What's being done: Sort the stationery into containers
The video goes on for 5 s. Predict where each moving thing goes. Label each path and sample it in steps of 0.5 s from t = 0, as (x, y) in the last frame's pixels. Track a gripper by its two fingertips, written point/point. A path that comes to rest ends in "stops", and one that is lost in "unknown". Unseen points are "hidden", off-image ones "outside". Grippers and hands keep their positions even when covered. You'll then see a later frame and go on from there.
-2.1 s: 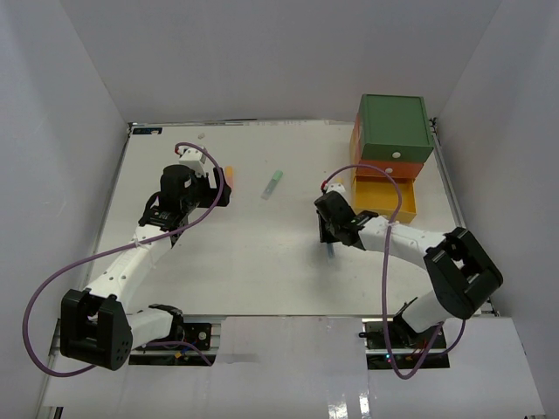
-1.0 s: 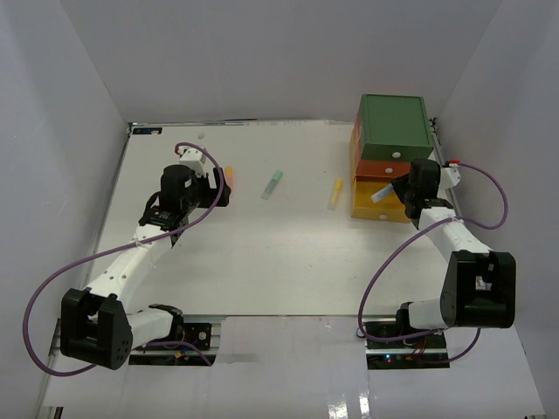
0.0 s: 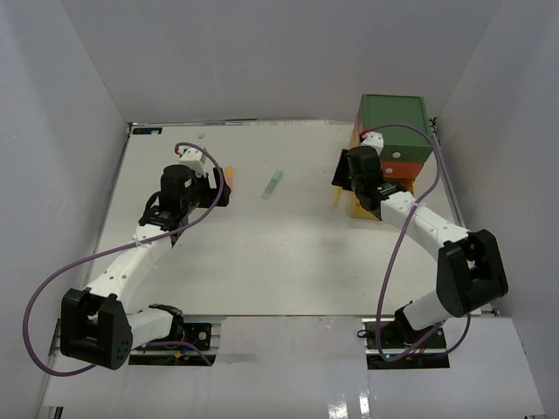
yellow highlighter: (335, 194) (335, 194) (335, 194) (340, 195) (360, 197) (380, 194) (370, 186) (364, 185) stops
robot's left gripper: (203, 188)/(229, 189) (203, 188)/(229, 189) (203, 188)/(229, 189) (203, 188)/(229, 189) (203, 188)/(229, 189) (203, 188)/(229, 189) (203, 188)/(229, 189) (204, 193)/(230, 191) (209, 187)/(233, 181) (221, 187)/(236, 185) (229, 190)/(235, 189)
robot's right gripper: (338, 174)/(354, 177) (329, 183)/(345, 185) (330, 192)/(342, 194) (325, 195)/(331, 196) (341, 189)/(348, 192) (387, 185)/(391, 191) (383, 182)/(388, 193) (377, 177)/(395, 194) (370, 192)/(394, 197) (366, 198)/(390, 200) (357, 205)/(380, 206)

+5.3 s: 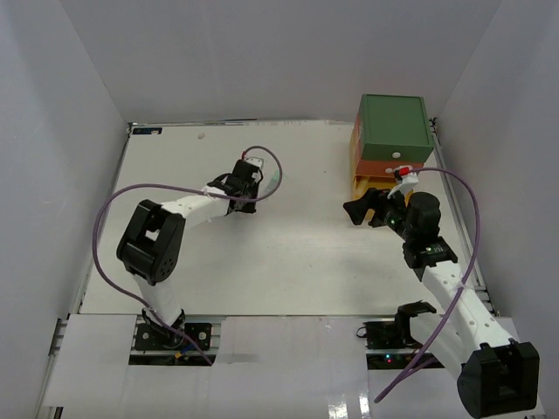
orange highlighter: hidden (276, 207) (281, 213) (282, 214) (302, 207) (333, 198) (382, 191) (378, 196) (381, 201) stops
robot's left gripper: (244, 204)/(250, 206) (269, 210)/(274, 215) (271, 217)/(275, 223) (272, 217)/(276, 223) (271, 216)/(277, 225) (257, 205)/(277, 225) (240, 206)/(264, 218) (240, 207)/(265, 217) (249, 188)/(272, 192) (261, 185)/(277, 190) (269, 196)/(274, 198)
robot's right gripper: (344, 204)/(366, 201) (305, 211)/(323, 205) (282, 208)/(301, 204) (279, 206)/(291, 204) (283, 203)/(287, 202) (344, 186)/(348, 186) (393, 182)/(397, 184) (394, 176)/(413, 188) (393, 179)/(418, 186) (382, 181)/(404, 186) (374, 184)/(395, 186)

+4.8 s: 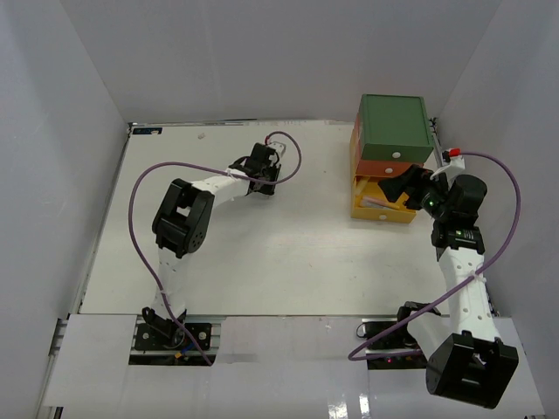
green highlighter: hidden (283, 203) (281, 211) (280, 214) (283, 213) (340, 199) (375, 192) (377, 203) (377, 205) (377, 204) (377, 197)
yellow drawer: (383, 197) (383, 197) (383, 197) (383, 197) (383, 197) (383, 197) (383, 197) (383, 197) (383, 197) (383, 196) (383, 186)
robot's left gripper: (267, 188)/(273, 190) (269, 209)/(275, 212) (272, 216)/(276, 222) (272, 217)/(276, 223) (269, 213)/(279, 228) (249, 200)/(272, 216) (215, 191)/(241, 194) stops
robot's right gripper: (380, 181)/(402, 185) (351, 192)/(370, 193) (288, 212)/(304, 208) (277, 213)/(289, 210) (280, 210)/(283, 209) (341, 191)/(345, 192) (379, 186)/(383, 188) (390, 184)/(407, 191) (382, 223)/(397, 230) (379, 217)/(390, 224) (381, 195)/(391, 200)

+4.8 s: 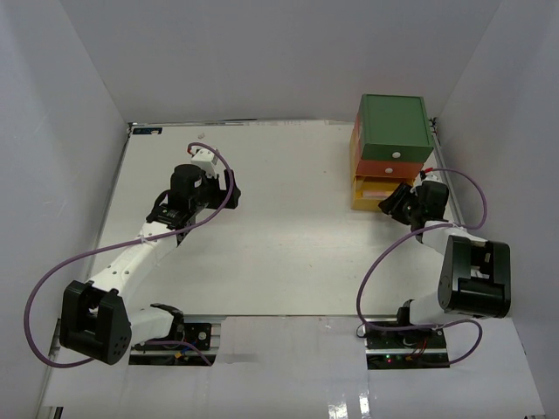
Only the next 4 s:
yellow drawer: (383, 189) (383, 181) (383, 174) (383, 170) stops
robot's left gripper: (213, 188)/(239, 191) (212, 188)/(238, 191) (212, 188)/(238, 191) (212, 188)/(238, 191) (212, 188)/(238, 191) (210, 185)/(237, 188) (191, 176)/(221, 178) (173, 193)/(203, 194) (178, 216)/(207, 215)
robot's right gripper: (381, 204)/(391, 209) (379, 190)/(389, 195) (378, 184)/(388, 189) (379, 179)/(389, 185) (380, 177)/(390, 184) (389, 175)/(403, 181) (411, 174)/(442, 177) (402, 202)/(436, 201) (397, 214)/(430, 212)

